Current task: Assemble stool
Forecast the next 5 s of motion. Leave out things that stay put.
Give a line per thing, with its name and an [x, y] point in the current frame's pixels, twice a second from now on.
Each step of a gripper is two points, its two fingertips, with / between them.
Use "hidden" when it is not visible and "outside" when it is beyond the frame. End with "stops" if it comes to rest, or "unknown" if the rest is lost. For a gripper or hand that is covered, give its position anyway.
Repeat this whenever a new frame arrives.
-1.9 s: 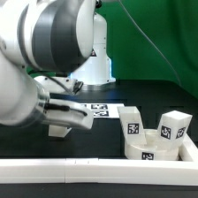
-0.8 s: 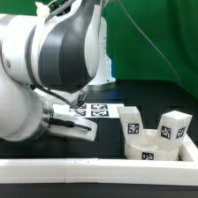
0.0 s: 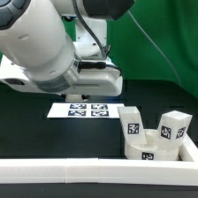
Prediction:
white stool leg: [77, 92] [87, 88] [92, 95] [109, 92] [147, 88] [151, 92] [155, 97] [161, 105] [161, 108] [160, 109] [159, 109]
gripper: [67, 96]/[83, 96] [75, 90]/[92, 89] [81, 88]/[99, 88] [98, 79]/[117, 78] [136, 74]/[155, 73] [140, 76]/[159, 75] [149, 84]/[168, 84] [156, 92]/[174, 92] [153, 95]/[172, 95] stops

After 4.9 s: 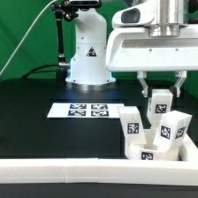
white stool leg: [160, 109] [157, 110] [158, 114] [158, 116] stops
gripper: [152, 96]/[171, 96] [149, 97]/[168, 97] [151, 101]/[170, 101] [152, 104]/[170, 104] [146, 104]/[175, 104] [144, 86]/[179, 85] [143, 87]/[178, 86] [140, 92]/[175, 92] [144, 98]/[179, 98] [142, 102]/[176, 103] [151, 102]/[169, 102]

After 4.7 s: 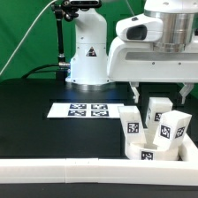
white stool leg: [158, 117] [158, 116] [158, 116] [159, 116] [161, 116] [163, 116] stops
white stool leg: [132, 125] [132, 124] [131, 124] [131, 123] [132, 122] [132, 120] [133, 119] stops
white stool leg: [172, 130] [171, 130] [170, 130] [169, 131] [165, 131] [161, 131] [156, 130] [155, 130] stops
gripper: [143, 102]/[176, 102] [151, 102]/[169, 102] [150, 101]/[168, 104] [158, 101]/[173, 106] [162, 102]/[171, 107] [169, 102]/[173, 107] [172, 100]/[173, 110] [179, 85]/[185, 95] [171, 85]/[192, 95] [169, 86]/outside [166, 88]/outside

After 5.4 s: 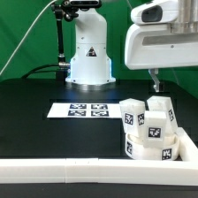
white stool leg: [163, 117] [163, 117] [163, 117] [163, 117] [163, 117] [163, 117] [163, 117] [166, 117] [167, 117] [168, 117] [172, 118]
white stool leg: [155, 130] [155, 130] [155, 130] [155, 130] [155, 130] [155, 130] [152, 130] [152, 128] [151, 129] [149, 127] [148, 128]
gripper: [164, 91]/outside [161, 94]/[191, 88] [166, 100]/[183, 90] [164, 103]/[172, 92] [162, 108]/[172, 97] [163, 106]/[169, 101] [159, 106]/[171, 102] [159, 105]/[177, 104] [159, 104]/[178, 105] [161, 103]/[177, 107] [165, 104]/[175, 108]

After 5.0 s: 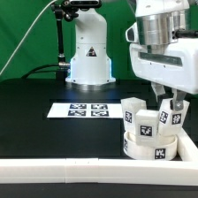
white stool leg: [134, 117] [134, 117] [134, 117] [134, 117] [134, 117] [134, 117] [134, 117] [134, 117] [135, 117] [137, 117] [138, 117]
gripper: [165, 104]/[175, 108] [166, 101]/[180, 109] [169, 94]/[195, 100] [165, 96]/outside [164, 99]/outside [164, 100]/[196, 95] [166, 104]/[189, 97] [166, 106]/[180, 98] [169, 109]/[171, 100] [179, 115]/[166, 105] [174, 113]/[167, 107]

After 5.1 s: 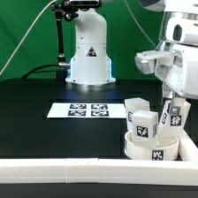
white stool leg: [173, 119] [166, 120] [158, 120] [153, 121] [151, 122] [149, 122] [152, 123] [156, 123] [157, 124] [159, 124] [160, 124]
white stool leg: [138, 117] [132, 117] [125, 117] [123, 116] [123, 116] [124, 115] [127, 116] [131, 117] [132, 117] [134, 117] [135, 117]
white stool leg: [145, 129] [137, 129] [128, 128] [123, 128] [121, 127] [121, 127] [125, 127] [129, 128] [132, 129] [136, 129] [137, 130]
round white stool seat: [152, 145] [144, 145] [137, 145] [133, 145] [131, 144] [131, 144] [136, 144] [140, 145] [143, 145] [145, 146] [146, 146]
gripper: [173, 113]/[168, 108] [156, 113]/[160, 108] [152, 113]/[161, 109] [143, 112]/[158, 110] [143, 111]/[161, 112] [143, 111]/[161, 113] [149, 111]/[163, 115] [156, 112]/[164, 116] [163, 112]/[163, 117] [165, 108]/[166, 117] [171, 96]/[176, 105]

